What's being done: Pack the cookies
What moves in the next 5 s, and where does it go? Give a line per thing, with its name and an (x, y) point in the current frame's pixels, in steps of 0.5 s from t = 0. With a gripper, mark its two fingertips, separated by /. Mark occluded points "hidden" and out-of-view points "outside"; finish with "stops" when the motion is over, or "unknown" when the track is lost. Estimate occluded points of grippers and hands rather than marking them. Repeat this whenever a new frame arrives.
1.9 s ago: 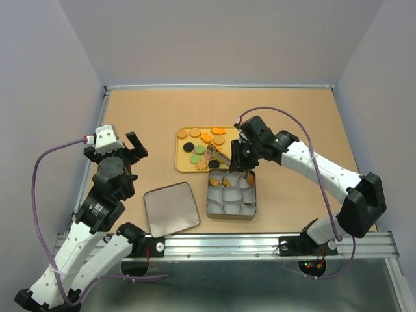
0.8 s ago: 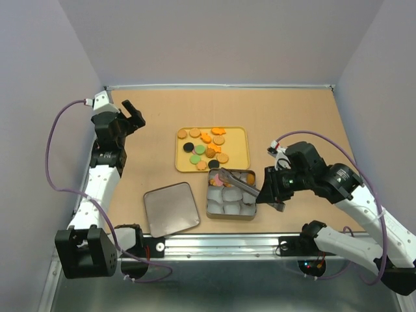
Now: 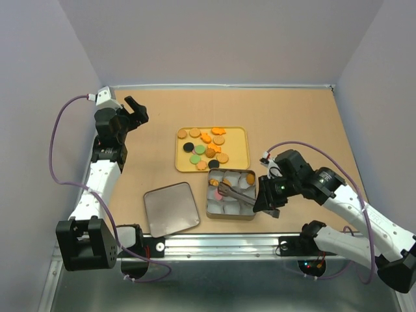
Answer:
metal tongs: (248, 200) (242, 197) (239, 178) (231, 166) (227, 157) (222, 157) (221, 160) (220, 165) (219, 167) (222, 156) (237, 166)
robot's left gripper: (126, 115)/(144, 107) (126, 115)/(144, 108) (126, 115)/(144, 108) (124, 104)/(142, 96) (120, 96)/(138, 87) stops
robot's right gripper: (253, 210)/(257, 210) (246, 207)/(253, 205) (246, 190)/(254, 187) (235, 175)/(242, 173) (229, 166)/(237, 164) (224, 168)/(232, 166) (220, 172)/(228, 170) (223, 174)/(230, 172) (223, 180)/(230, 177) (224, 161)/(231, 159) (243, 173)/(250, 171)

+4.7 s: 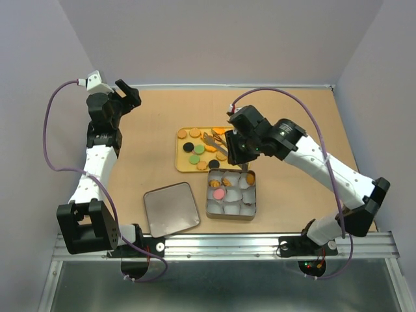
metal tongs: (226, 150) (244, 177) (253, 200) (253, 200) (251, 196) (235, 177) (216, 157) (217, 152) (221, 150) (224, 153) (224, 156)
orange swirl cookie: (209, 138) (220, 165) (230, 191) (232, 193) stops
robot's right gripper: (230, 159)/(237, 157) (250, 188)/(256, 186) (260, 211)/(265, 209) (260, 211)/(266, 209) (256, 209)/(264, 206) (242, 189)/(250, 187) (220, 165)/(230, 162) (223, 160)/(232, 157) (225, 157)/(233, 154) (229, 162)/(238, 159) (229, 164)/(237, 162)

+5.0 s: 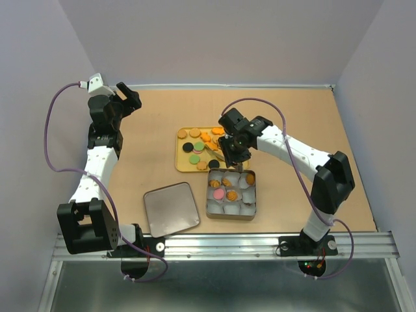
metal tongs: (224, 156) (224, 156) (229, 152) (246, 156) (262, 178) (267, 196) (270, 201) (270, 201) (270, 200) (255, 174) (233, 143)
orange fish-shaped cookie: (212, 146) (211, 144) (217, 144) (232, 144) (243, 164) (242, 183) (247, 189) (246, 189) (245, 191) stops
robot's right gripper: (229, 164)/(237, 162) (230, 166)/(237, 164) (233, 159)/(240, 157) (253, 163)/(261, 161) (271, 194)/(278, 192) (274, 213)/(281, 211) (277, 213)/(284, 212) (276, 213)/(286, 211) (276, 211)/(286, 209) (258, 183)/(266, 182) (234, 150)/(244, 149)

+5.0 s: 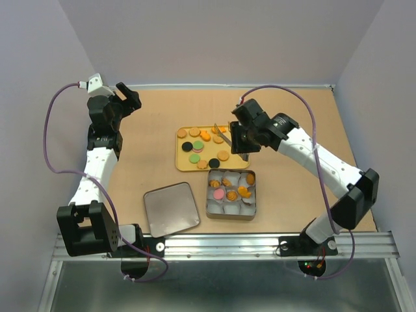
metal tongs: (232, 141) (227, 142) (225, 143) (225, 143) (226, 143) (234, 155) (244, 198) (245, 209) (241, 209) (240, 208) (233, 186)
round tan biscuit: (218, 138) (218, 138) (218, 138) (218, 137) (218, 135) (218, 144) (216, 190) (216, 204) (213, 205) (213, 208) (213, 209)
robot's right gripper: (234, 150)/(244, 149) (227, 151)/(236, 149) (226, 152)/(235, 151) (226, 153)/(235, 152) (227, 153)/(234, 152) (240, 160)/(247, 159) (254, 211)/(259, 210) (255, 220)/(260, 220) (249, 217)/(255, 216) (248, 217)/(255, 216) (244, 199)/(250, 197)

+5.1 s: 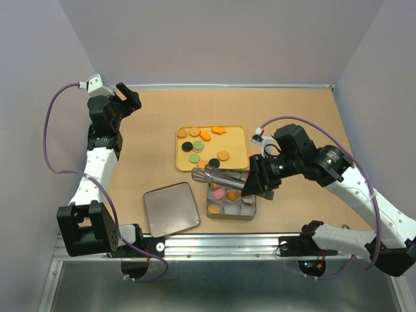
metal tongs: (232, 183) (222, 149) (208, 136) (203, 135) (203, 137) (203, 141) (206, 138) (232, 121) (247, 167) (258, 209) (260, 211)
round tan biscuit: (194, 132) (194, 132) (194, 132) (194, 132) (194, 132) (194, 132) (197, 130) (217, 103) (224, 155) (230, 202) (233, 207)
robot's right gripper: (241, 193)/(248, 192) (225, 156)/(233, 155) (210, 140)/(218, 139) (207, 144)/(215, 142) (208, 146)/(216, 144) (208, 151)/(216, 149) (210, 147)/(217, 145) (234, 129)/(242, 128) (257, 190)/(264, 189) (267, 219)/(273, 218) (266, 220)/(272, 219)

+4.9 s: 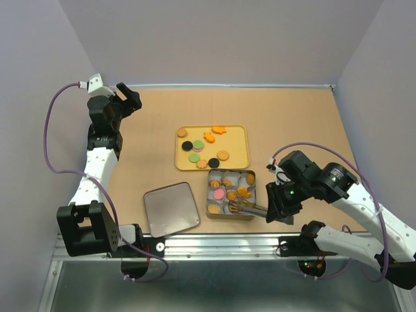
metal tongs: (260, 212) (257, 209) (242, 191) (208, 146) (191, 131) (192, 133) (194, 139) (202, 143) (235, 159) (260, 183) (271, 211)
round tan biscuit: (182, 133) (182, 133) (182, 133) (182, 133) (182, 133) (182, 133) (182, 133) (189, 135) (216, 148) (236, 172) (245, 203)
robot's right gripper: (267, 221)/(273, 219) (263, 219)/(271, 216) (252, 205)/(259, 202) (213, 158)/(221, 156) (195, 141)/(203, 139) (195, 143)/(203, 141) (197, 150)/(204, 149) (200, 148)/(205, 148) (235, 143)/(240, 143) (271, 197)/(276, 197) (277, 224)/(281, 223)

